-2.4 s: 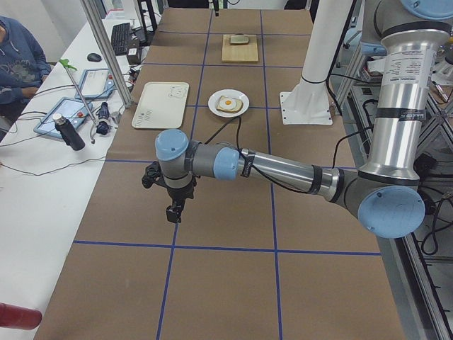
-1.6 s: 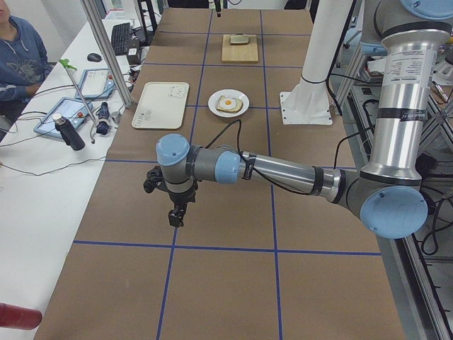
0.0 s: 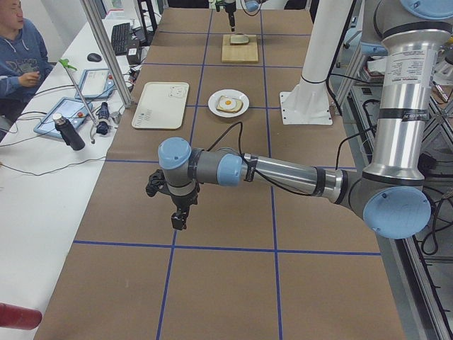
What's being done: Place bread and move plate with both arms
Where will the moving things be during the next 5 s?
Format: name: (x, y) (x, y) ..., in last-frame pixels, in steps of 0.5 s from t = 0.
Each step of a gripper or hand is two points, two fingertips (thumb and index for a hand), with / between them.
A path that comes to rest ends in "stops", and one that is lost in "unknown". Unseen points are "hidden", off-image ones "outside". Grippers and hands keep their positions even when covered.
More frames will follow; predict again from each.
plain bread slice: (239, 40) (239, 40) (239, 40) (239, 40) (239, 40) (239, 40) (237, 40) (231, 41) (225, 44) (227, 61) (228, 79)
hand on the left: (37, 72)/(40, 75) (37, 79)/(40, 82) (38, 84)/(40, 87) outside outside outside outside outside outside outside outside
robot's left gripper: (184, 227)/(194, 205) (184, 227)/(194, 205) (183, 227)/(194, 205) (183, 226)/(194, 204) (183, 226)/(194, 204) (184, 224)/(195, 202) (184, 223)/(195, 201) (185, 223)/(195, 201) (187, 220)/(196, 198) (189, 220)/(198, 198) (191, 220)/(200, 197)
robot's right gripper: (233, 34)/(232, 28) (235, 37)/(234, 31) (234, 38)/(233, 33) (235, 40)/(234, 35) (235, 40)/(235, 38) (236, 40)/(235, 39) (235, 40)/(235, 40) (234, 38)/(234, 38) (221, 37)/(221, 37) (215, 60)/(216, 60) (223, 82)/(224, 82)

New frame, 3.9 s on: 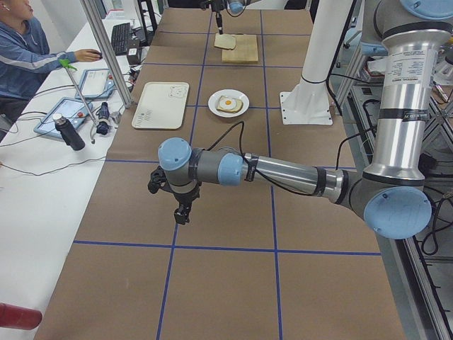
plain bread slice: (225, 42) (227, 59) (228, 77) (230, 95) (228, 100) stops
hand on the right: (94, 60)/(101, 57) (94, 60)/(101, 57) (94, 60)/(101, 57) (94, 60)/(101, 57) (94, 60)/(101, 57) (94, 60)/(101, 57) (94, 60)/(101, 57) (93, 60)/(100, 57) (93, 59)/(100, 56) (91, 59)/(98, 55) (102, 44)/(109, 38)
robot's left gripper: (186, 221)/(196, 198) (189, 220)/(198, 197) (191, 220)/(200, 197) (191, 219)/(201, 196) (191, 218)/(200, 196) (190, 209)/(196, 186) (195, 170)/(197, 150) (203, 140)/(203, 122) (220, 124)/(218, 107) (226, 119)/(224, 106) (230, 120)/(228, 109)
robot's right gripper: (222, 37)/(223, 37) (215, 57)/(216, 57) (222, 80)/(222, 80) (226, 89)/(227, 89) (225, 93)/(225, 93) (223, 92)/(226, 90) (215, 72)/(220, 70) (208, 56)/(210, 53) (206, 48)/(207, 44) stops

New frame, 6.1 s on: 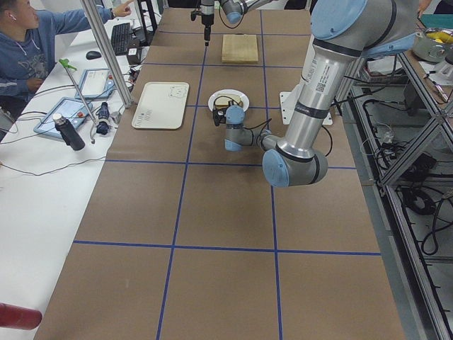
plain bread slice: (228, 101) (228, 101) (228, 101) (224, 99) (215, 95) (197, 91) (176, 94) (159, 97) stops
white round plate: (229, 103) (229, 103) (229, 103) (225, 101) (216, 98) (199, 94) (178, 97) (161, 100) stops
bread slice with fried egg: (229, 104) (229, 104) (229, 104) (225, 102) (216, 99) (199, 95) (178, 98) (162, 100) stops
hand on the right: (128, 13)/(134, 1) (128, 14)/(134, 2) (128, 15)/(134, 3) (127, 14)/(134, 3) (120, 13)/(127, 5) (97, 20)/(101, 18) (67, 50)/(69, 52) (45, 73)/(45, 78) stops
robot's left gripper: (232, 118)/(231, 111) (233, 118)/(232, 112) (234, 118)/(233, 113) (232, 114)/(232, 112) (220, 107)/(220, 106) (200, 100)/(200, 100) (181, 102)/(181, 102) (175, 104)/(175, 104) (175, 106)/(174, 105) (185, 107)/(176, 95) (199, 111)/(190, 97)

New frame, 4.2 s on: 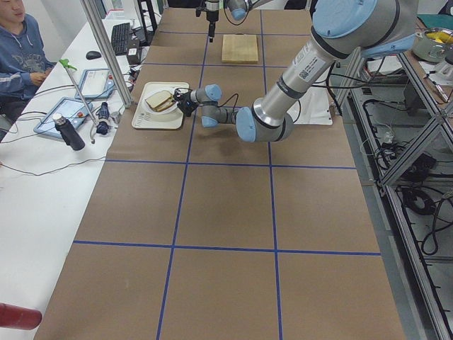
robot's left gripper: (178, 106)/(173, 100) (192, 109)/(182, 96) (206, 117)/(197, 102) (204, 149)/(202, 130) (182, 196)/(188, 177) (186, 230)/(193, 209) (200, 235)/(206, 213) (207, 231)/(213, 209) (208, 228)/(214, 205) (212, 226)/(218, 203) (214, 228)/(220, 205)
robot's right gripper: (211, 44)/(213, 39) (212, 44)/(213, 39) (210, 42)/(212, 37) (206, 35)/(209, 30) (207, 31)/(208, 25) (213, 31)/(213, 25) (217, 29)/(217, 23) stops

